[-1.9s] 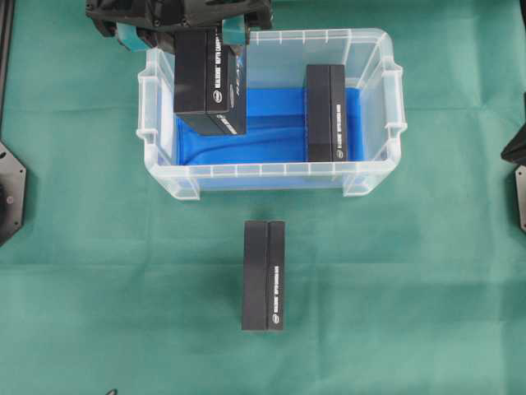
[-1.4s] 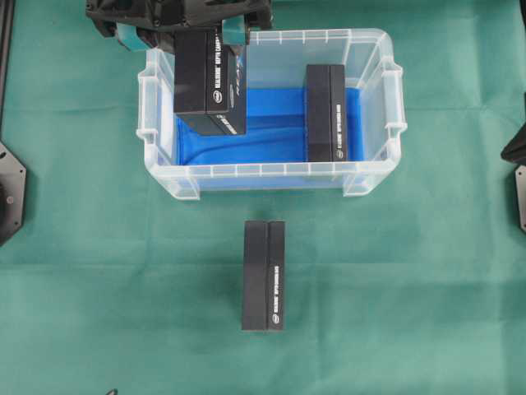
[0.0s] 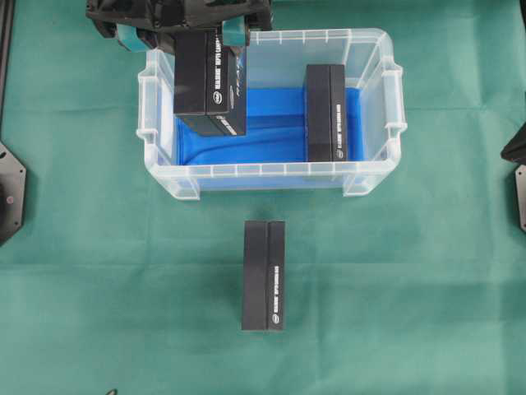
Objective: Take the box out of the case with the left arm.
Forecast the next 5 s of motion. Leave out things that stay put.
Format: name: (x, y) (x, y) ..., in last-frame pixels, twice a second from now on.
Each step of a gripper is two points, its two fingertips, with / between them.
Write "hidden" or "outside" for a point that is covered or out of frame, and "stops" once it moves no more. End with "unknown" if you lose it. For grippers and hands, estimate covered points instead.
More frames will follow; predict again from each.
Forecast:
black camera box: (210, 80) (205, 93) (195, 154) (171, 251) (165, 269) (165, 268) (172, 273) (181, 277) (188, 281) stops
black gripper with teal fingers: (173, 58)/(237, 54) (169, 72)/(233, 71) (157, 144)/(224, 148) (134, 254)/(202, 262) (128, 271)/(201, 278) (129, 271)/(200, 277) (142, 275)/(202, 281) (153, 281)/(207, 285) (163, 288)/(211, 290) (153, 288)/(217, 293) (134, 288)/(208, 295)

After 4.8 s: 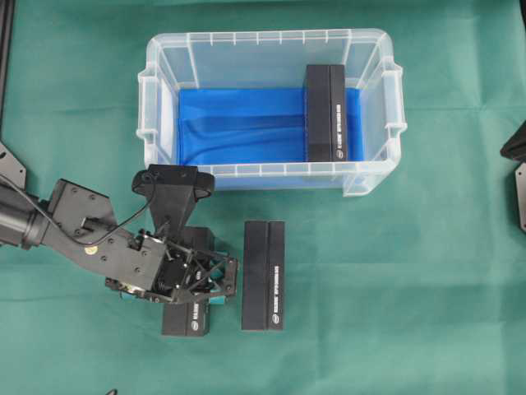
black gripper with teal fingers: (146, 287)/(221, 294) (116, 289)/(189, 296) (86, 290)/(156, 298) (56, 292)/(124, 300) (12, 252)/(84, 259) (0, 158)/(63, 161) (0, 117)/(58, 115) (20, 110)/(90, 107) (97, 92)/(189, 94) (175, 98)/(265, 102) (252, 104)/(340, 111)

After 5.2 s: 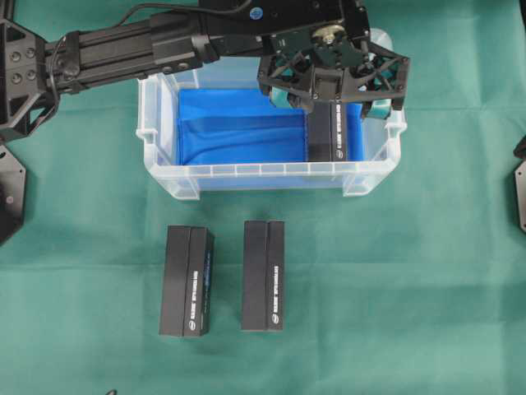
black gripper with teal fingers: (284, 107)/(371, 114) (283, 106)/(370, 114) (283, 106)/(369, 114) (285, 106)/(369, 111) (280, 114)/(361, 117) (280, 117)/(360, 119) (281, 120)/(358, 123) (283, 124)/(358, 127) (287, 125)/(353, 127) (292, 126)/(349, 127) (294, 119)/(348, 121)

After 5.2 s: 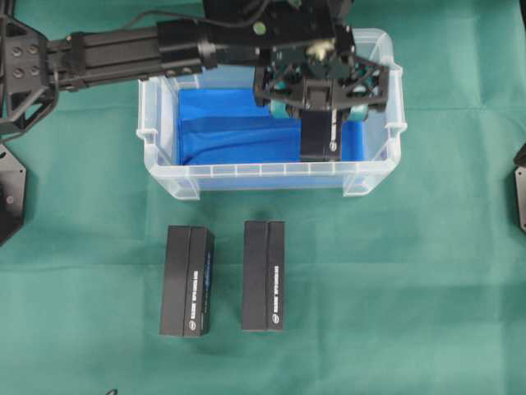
black camera box: (321, 109) (331, 96) (332, 91) (332, 91) (335, 113) (339, 151) (341, 212) (339, 259) (338, 262) (327, 265) (314, 266)
black gripper with teal fingers: (294, 114)/(348, 116) (302, 87)/(362, 89) (302, 76)/(364, 78) (302, 76)/(364, 78) (304, 99)/(367, 102) (307, 140)/(372, 144) (307, 205)/(373, 211) (305, 256)/(371, 262) (306, 263)/(370, 269) (298, 271)/(357, 276) (286, 277)/(340, 281)

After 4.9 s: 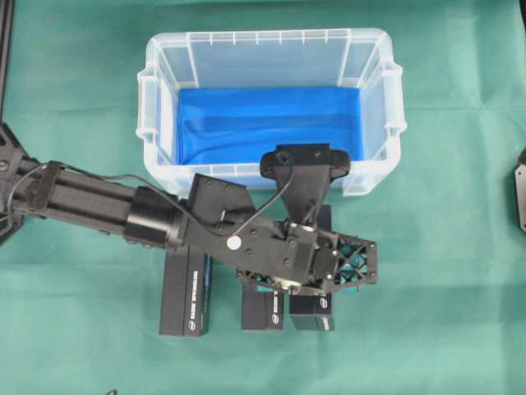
black camera box: (312, 267) (319, 259) (324, 264) (325, 269) (327, 273) (329, 277) stops
black gripper with teal fingers: (285, 278)/(339, 281) (290, 274)/(344, 277) (294, 278)/(349, 281) (287, 276)/(354, 281) (281, 273)/(359, 282) (274, 271)/(364, 282) (260, 274)/(350, 290) (142, 285)/(232, 296) (35, 294)/(103, 299) (1, 284)/(67, 287) (0, 208)/(43, 210)

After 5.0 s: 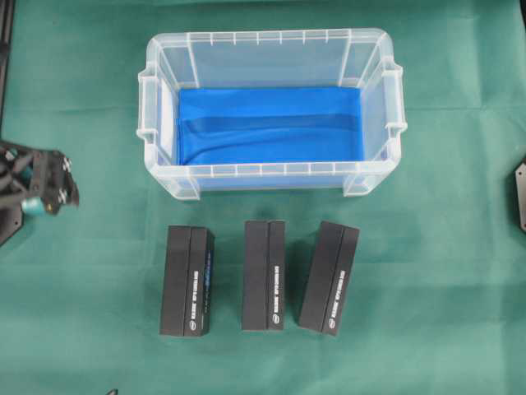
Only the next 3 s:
black gripper with teal fingers: (0, 206)/(43, 208) (0, 161)/(39, 162) (0, 137)/(38, 137) (0, 130)/(47, 130) (0, 124)/(56, 123) stops

